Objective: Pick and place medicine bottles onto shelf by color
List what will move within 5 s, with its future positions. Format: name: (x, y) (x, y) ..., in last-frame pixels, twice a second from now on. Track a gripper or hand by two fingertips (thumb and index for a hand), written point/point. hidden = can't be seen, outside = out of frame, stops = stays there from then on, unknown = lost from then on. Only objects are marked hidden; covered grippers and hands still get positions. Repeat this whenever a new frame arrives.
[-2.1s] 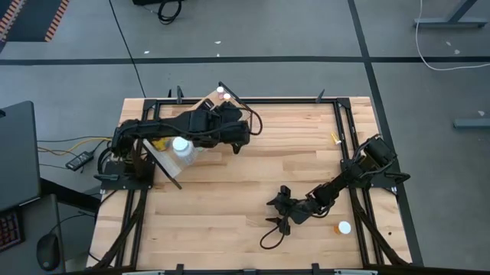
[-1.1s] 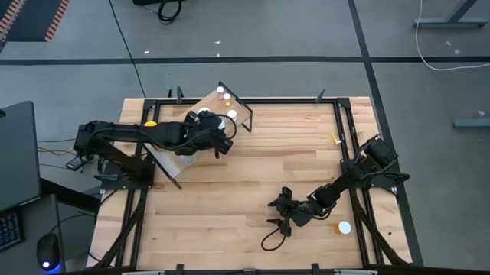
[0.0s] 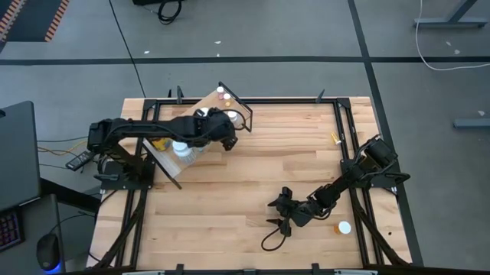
robot's left gripper: (218, 121)/(226, 127) (214, 121)/(223, 128) (213, 121)/(222, 128) (210, 120)/(221, 127) (209, 118)/(221, 128) (206, 116)/(219, 126) (206, 117)/(219, 127) (221, 118)/(230, 132) (227, 150)/(230, 170) (239, 188)/(237, 210) (252, 190)/(251, 212)
robot's right gripper: (267, 220)/(269, 205) (267, 220)/(269, 205) (267, 220)/(269, 205) (267, 220)/(269, 205) (267, 220)/(269, 205) (267, 220)/(269, 205) (267, 220)/(269, 205) (267, 220)/(268, 205) (266, 214)/(267, 199) (296, 227)/(301, 211) (335, 235)/(345, 222)

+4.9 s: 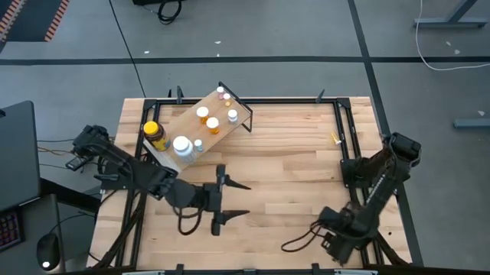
robot's left gripper: (250, 190)/(249, 212) (255, 190)/(254, 211) (254, 190)/(253, 212) (254, 190)/(253, 211) (250, 189)/(249, 210) (227, 186)/(230, 208) (219, 186)/(225, 207) (210, 184)/(218, 204) (199, 182)/(210, 200) (200, 174)/(212, 192) (204, 164)/(215, 181)
robot's right gripper: (331, 234)/(340, 220) (342, 235)/(353, 222) (340, 233)/(351, 220) (340, 232)/(348, 222) (336, 233)/(344, 224) (311, 225)/(317, 214) (275, 193)/(278, 181) (257, 163)/(260, 151) (237, 148)/(238, 136) (233, 145)/(234, 133) (227, 138)/(228, 126)

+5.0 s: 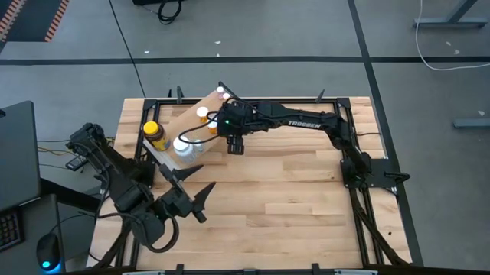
robot's right gripper: (227, 138)/(228, 126) (227, 137)/(228, 126) (222, 135)/(223, 124) (218, 129)/(218, 118) (231, 142)/(231, 132) (244, 162)/(245, 152) (245, 153)/(248, 144) (250, 151)/(254, 143) (238, 155)/(241, 145) (236, 159)/(240, 147) (232, 152)/(237, 140)

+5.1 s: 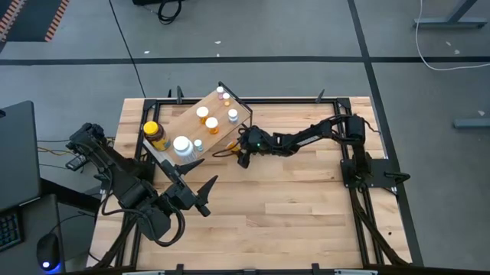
orange pill bottle with white cap: (234, 149) (234, 149) (233, 151) (234, 154) (236, 159) (238, 165) (245, 166) (253, 166) stops
robot's left gripper: (205, 158)/(217, 174) (205, 158)/(217, 174) (205, 158)/(217, 174) (205, 158)/(217, 175) (205, 158)/(217, 175) (205, 159)/(217, 174) (214, 167)/(221, 184) (233, 156)/(236, 169) (245, 164)/(243, 176) (246, 156)/(244, 168) (247, 158)/(245, 170)
robot's right gripper: (232, 151)/(238, 139) (233, 153)/(238, 141) (231, 157)/(236, 145) (231, 159)/(235, 147) (231, 159)/(233, 152) (236, 169)/(237, 160) (242, 172)/(242, 161) (250, 175)/(249, 164) stops

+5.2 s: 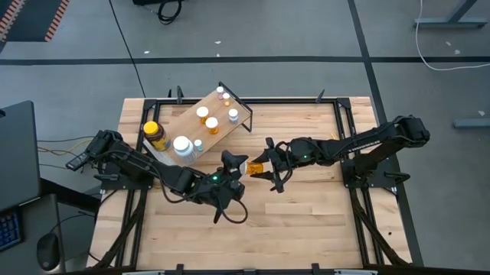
orange pill bottle with white cap: (253, 168) (253, 168) (253, 170) (253, 170) (253, 170) (250, 166) (243, 156) hidden hidden hidden hidden
robot's left gripper: (247, 156)/(245, 169) (249, 158)/(246, 171) (250, 161)/(247, 172) (250, 161)/(247, 171) (250, 162)/(247, 171) (248, 160)/(246, 169) (240, 149)/(235, 154) (235, 130)/(228, 134) (222, 102)/(215, 110) (214, 87)/(207, 95) (212, 85)/(203, 92)
robot's right gripper: (250, 176)/(248, 165) (250, 176)/(249, 166) (251, 178)/(249, 167) (251, 178)/(249, 167) (251, 178)/(249, 167) (254, 181)/(252, 168) (269, 180)/(265, 166) (270, 181)/(267, 167) (273, 179)/(271, 165) stops

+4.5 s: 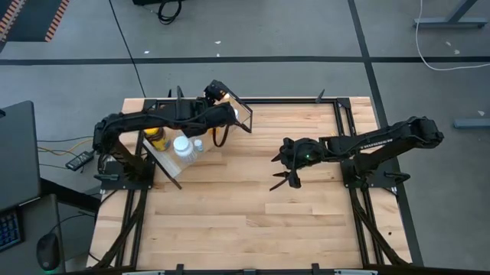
orange pill bottle with white cap: hidden hidden hidden hidden (216, 98) (222, 101) stops
human hand: outside outside outside outside (202, 273)/(186, 272) (211, 269)/(196, 267) (211, 269)/(197, 267) (214, 268)/(198, 265) stops
robot's left gripper: (214, 87)/(207, 95) (212, 85)/(203, 92) (212, 85)/(202, 90) (215, 92)/(205, 96) (213, 92)/(204, 97) (217, 95)/(207, 99) (216, 96)/(206, 100) (216, 97)/(206, 101) (218, 96)/(207, 100) stops

